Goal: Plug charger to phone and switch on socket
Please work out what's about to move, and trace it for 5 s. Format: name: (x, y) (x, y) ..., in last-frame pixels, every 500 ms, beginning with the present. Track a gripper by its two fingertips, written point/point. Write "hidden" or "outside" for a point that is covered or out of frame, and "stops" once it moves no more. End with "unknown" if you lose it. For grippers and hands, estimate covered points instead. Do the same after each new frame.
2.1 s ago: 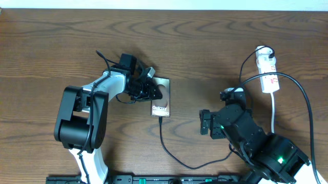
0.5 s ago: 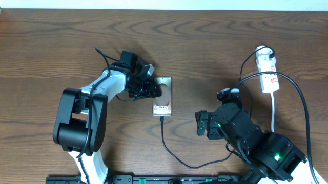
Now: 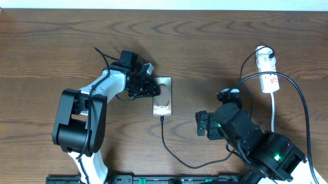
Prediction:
robot's left gripper: (150, 94)/(158, 93) (124, 75)/(135, 76) (81, 103)/(110, 104) (66, 128)/(100, 126) (67, 138)/(101, 136) (67, 137)/(100, 135) (67, 137)/(101, 135) (67, 137)/(101, 135) (67, 137)/(101, 135) (67, 138)/(100, 136) (57, 154)/(93, 153)
robot's right gripper: (197, 114)/(225, 113) (214, 115)/(215, 115) (261, 111)/(261, 111) (290, 84)/(290, 84) (281, 67)/(281, 67) (272, 68)/(272, 68) (275, 67)/(275, 67) (274, 67)/(274, 67) (273, 68)/(273, 68) (276, 77)/(276, 77) outside

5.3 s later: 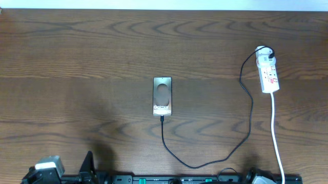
robot's left gripper: (54, 157)/(90, 153) (48, 172)/(85, 167) (49, 172)/(85, 167) (51, 175)/(86, 170) stops
robot's right gripper: outside outside outside outside outside outside (297, 182)/outside (284, 136)/(325, 139) (271, 111)/(307, 114) (259, 97)/(287, 99) (246, 101)/(270, 105)

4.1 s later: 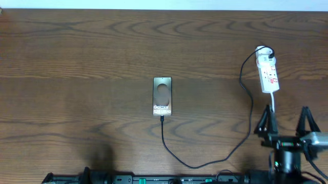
robot's left gripper: (51, 175)/(86, 170) (51, 175)/(86, 170) (51, 175)/(86, 170) (51, 175)/(86, 170) (51, 175)/(86, 170) (58, 136)/(93, 132) (86, 106)/(114, 106) stops
robot's right gripper: (269, 105)/(303, 108) (256, 97)/(283, 99) (245, 102)/(269, 107) stops

